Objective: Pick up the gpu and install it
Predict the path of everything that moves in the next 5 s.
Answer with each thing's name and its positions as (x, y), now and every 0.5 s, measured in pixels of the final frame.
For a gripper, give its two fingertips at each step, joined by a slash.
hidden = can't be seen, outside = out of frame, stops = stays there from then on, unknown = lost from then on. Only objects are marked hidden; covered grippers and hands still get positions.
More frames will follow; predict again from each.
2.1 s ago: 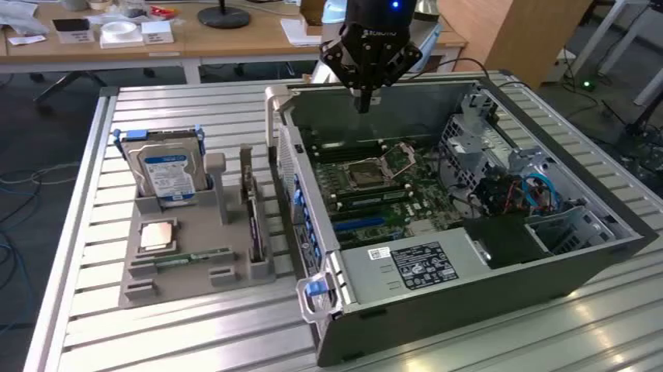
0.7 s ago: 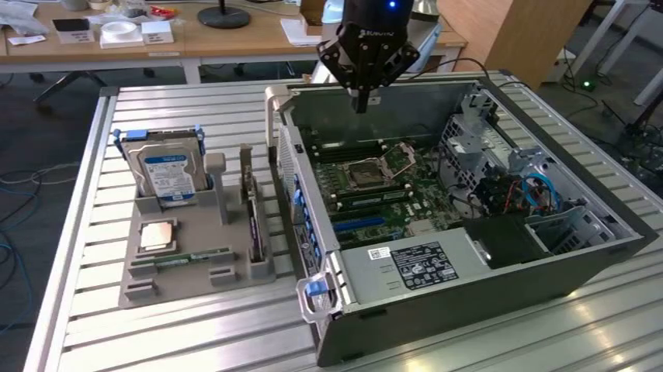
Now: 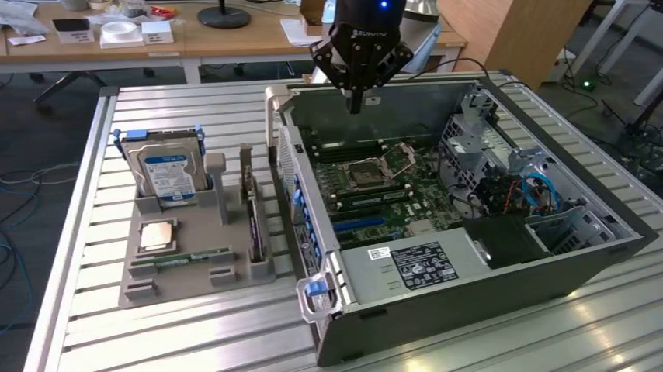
gripper: (353, 110)/(352, 110) (349, 111)/(348, 111) (344, 111)/(344, 111) (340, 111)/(340, 111) (336, 112)/(336, 112) (332, 112)/(332, 112) (328, 112)/(328, 113) (326, 113)/(325, 113) (323, 113)/(323, 113) stops

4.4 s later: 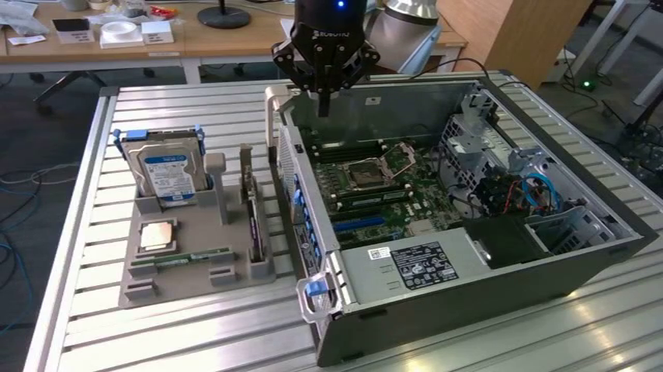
gripper: (321, 113)/(321, 113) (319, 113)/(319, 113) (317, 113)/(316, 113) (314, 114)/(314, 114) (310, 114)/(310, 114) (307, 114)/(306, 114) (303, 115)/(303, 115) (300, 115)/(299, 115) (296, 115)/(295, 115) (290, 116)/(289, 116) (284, 116)/(284, 116)

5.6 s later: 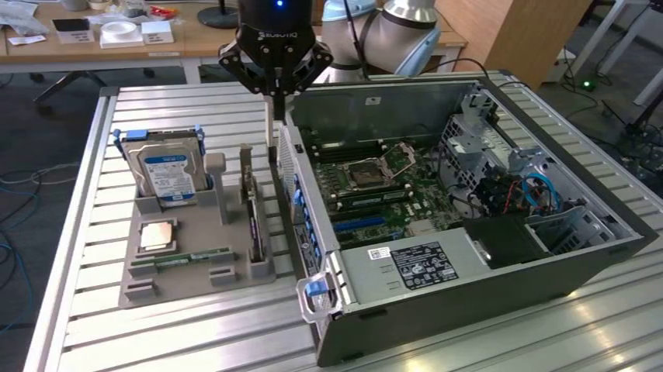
gripper: (279, 117)/(278, 117) (276, 117)/(275, 117) (272, 117)/(272, 117) (269, 117)/(269, 118) (267, 118)/(267, 118) (265, 118)/(265, 118) (263, 118)/(262, 118) (262, 118)/(262, 118) (262, 118)/(262, 118) (263, 121)/(263, 121) (264, 126)/(264, 126)

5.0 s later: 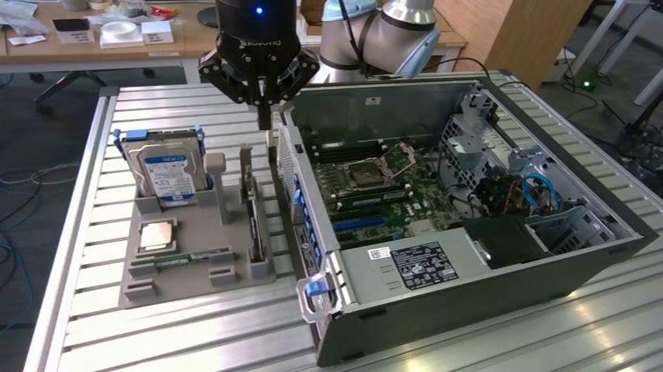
gripper: (264, 126)/(264, 126) (261, 128)/(261, 128) (257, 130)/(256, 130) (254, 135)/(254, 135) (251, 139)/(250, 139) (249, 144)/(249, 144) (247, 149)/(247, 149) (247, 150)/(247, 150) (247, 150)/(247, 150) (247, 150)/(246, 150) (254, 149)/(240, 150)

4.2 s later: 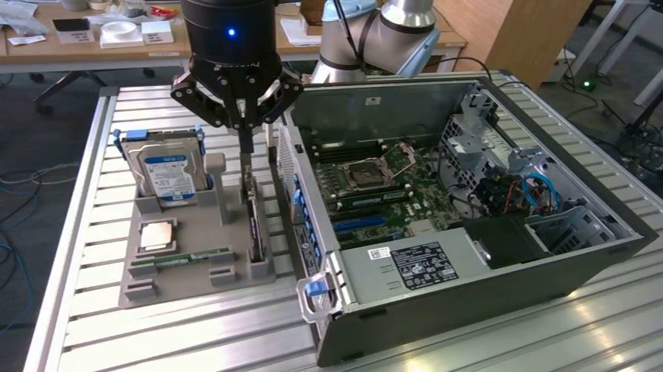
gripper: (247, 150)/(247, 150) (248, 150)/(245, 150) (255, 149)/(238, 150) (258, 149)/(236, 151) (258, 153)/(236, 154) (258, 156)/(236, 157) (259, 159)/(237, 161) (259, 160)/(237, 162) stops

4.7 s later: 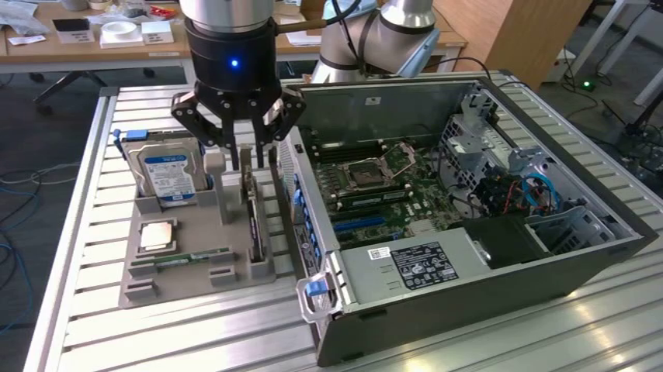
gripper: (259, 164)/(237, 166) (259, 166)/(238, 167) (259, 166)/(238, 168) (259, 168)/(238, 169) (259, 169)/(238, 170) (259, 169)/(238, 170) (259, 170)/(238, 172) (259, 172)/(238, 174) (260, 176)/(239, 177) stops

